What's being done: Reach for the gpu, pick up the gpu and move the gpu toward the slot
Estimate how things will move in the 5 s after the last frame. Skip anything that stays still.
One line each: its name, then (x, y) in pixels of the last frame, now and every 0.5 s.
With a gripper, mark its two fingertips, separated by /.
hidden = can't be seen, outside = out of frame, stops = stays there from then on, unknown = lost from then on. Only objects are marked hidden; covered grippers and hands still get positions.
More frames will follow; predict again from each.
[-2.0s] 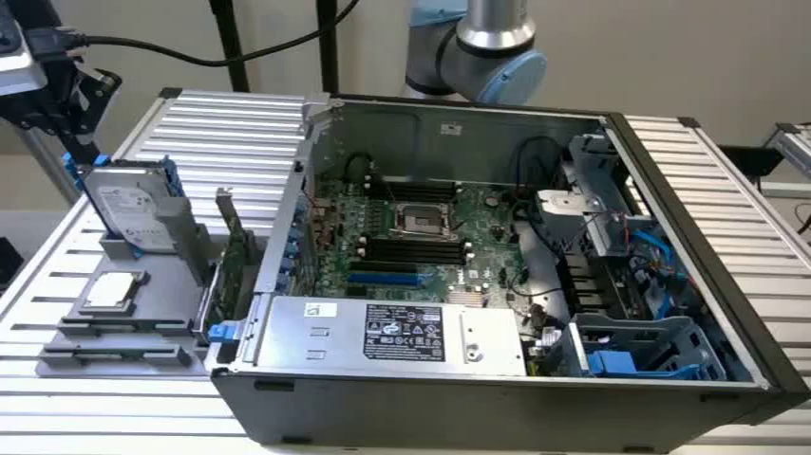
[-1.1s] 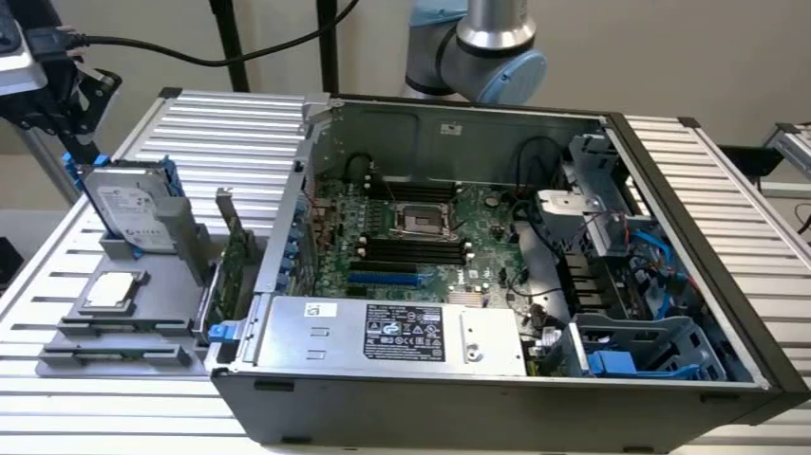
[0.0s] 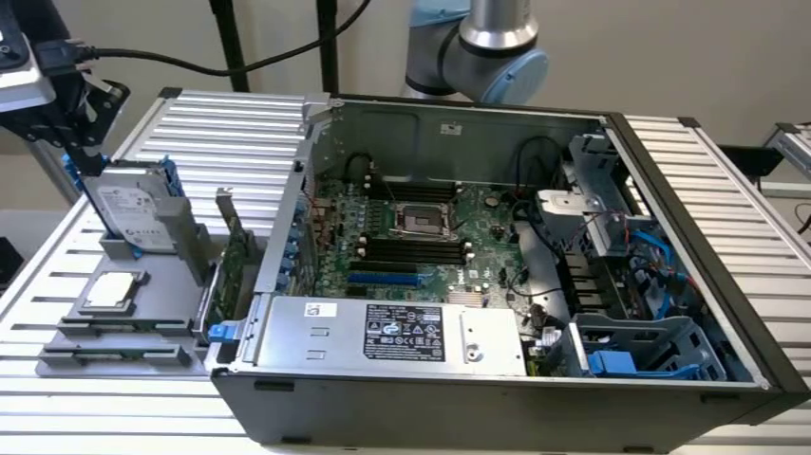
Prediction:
black two-finger gripper: (89, 173)/(100, 172) (106, 185)/(117, 183) (126, 195)/(136, 194) (148, 206)/(158, 204) (170, 215)/(180, 214) (188, 223)/(198, 222) (193, 226)/(203, 224) (194, 226)/(204, 225) (193, 227)/(205, 225) (189, 229)/(209, 228) (186, 232)/(213, 231)

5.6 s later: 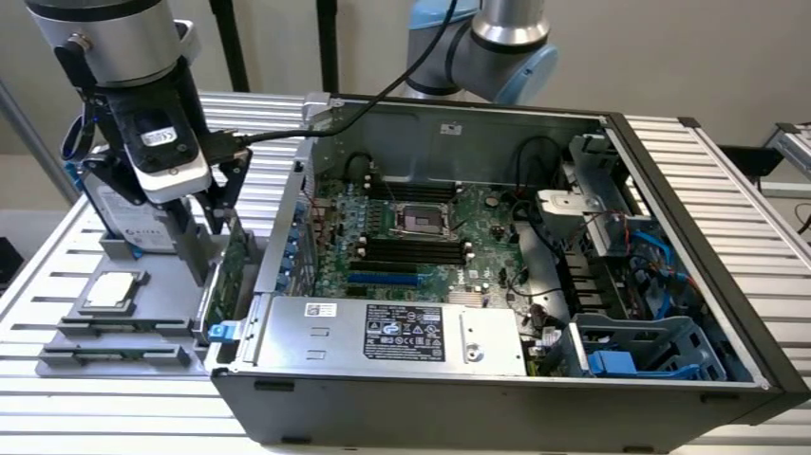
black two-finger gripper: (181, 235)/(218, 234) (184, 243)/(221, 242) (187, 252)/(223, 250) (190, 260)/(226, 259) (194, 268)/(229, 267) (198, 276)/(232, 275) (201, 281)/(235, 279) stops

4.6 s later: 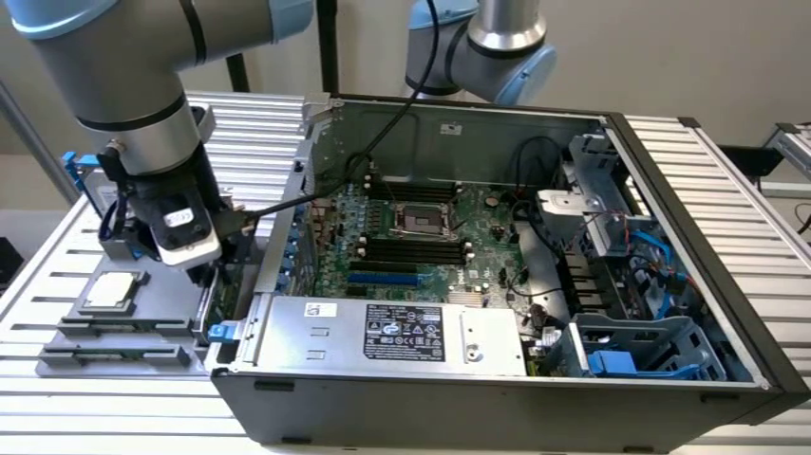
green graphics card: (226, 277) (226, 277) (225, 277) (224, 277) (223, 278) (222, 278) (221, 278) (219, 278) (217, 277) (211, 269) (207, 261)
black two-finger gripper: (205, 286)/(238, 284) (204, 284)/(237, 283) (204, 283)/(234, 282) (206, 283)/(231, 282) (209, 283)/(229, 283) (212, 283)/(226, 283) (211, 283)/(225, 283) (208, 282)/(222, 282) (204, 281)/(219, 281) (199, 270)/(214, 270) (196, 257)/(211, 257)

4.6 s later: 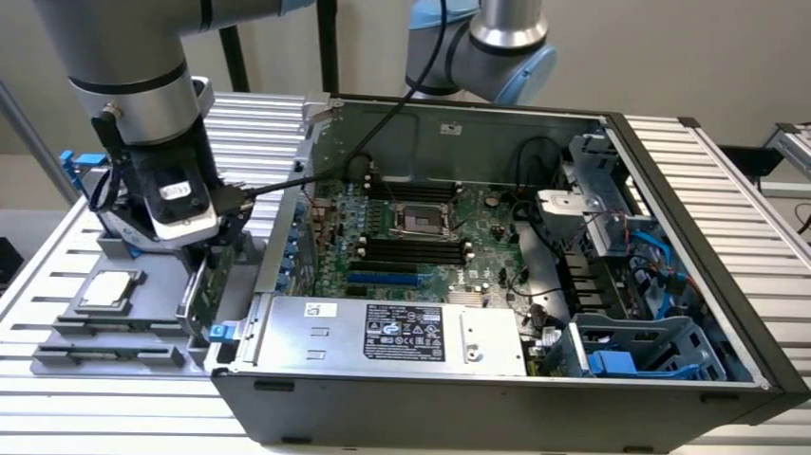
green graphics card: (210, 268) (207, 260) (204, 251) (201, 241) (203, 229) (212, 213) (226, 196) (245, 185) (267, 181) (292, 181) (318, 181)
black two-finger gripper: (198, 268)/(213, 268) (196, 254)/(211, 254) (195, 240)/(210, 240) (194, 226)/(210, 226) (193, 209)/(210, 209) (199, 191)/(218, 191) (212, 174)/(232, 174) (233, 160)/(255, 160) (257, 154)/(280, 154) (285, 154)/(308, 154) (312, 154)/(336, 154)

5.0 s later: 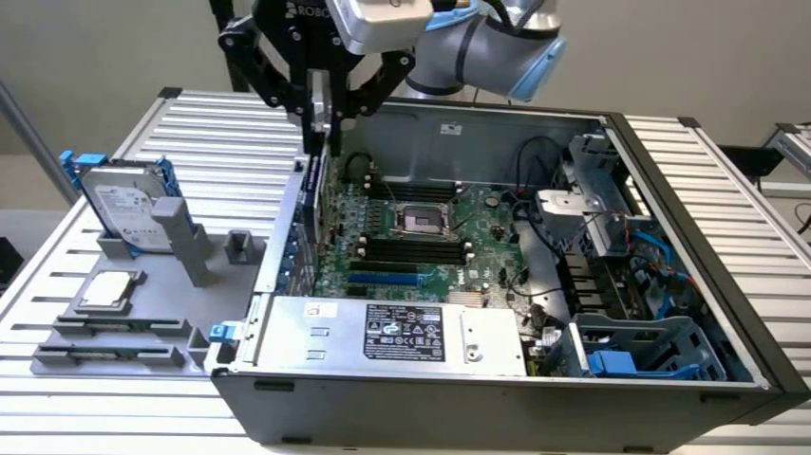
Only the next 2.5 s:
green graphics card: (318, 181) (347, 181) (377, 181) (405, 181) (432, 181) (447, 181)
black two-finger gripper: (312, 154)/(336, 154) (339, 155)/(363, 155) (367, 156)/(390, 156) (395, 157)/(418, 158) (422, 157)/(444, 159) (437, 157)/(460, 159)

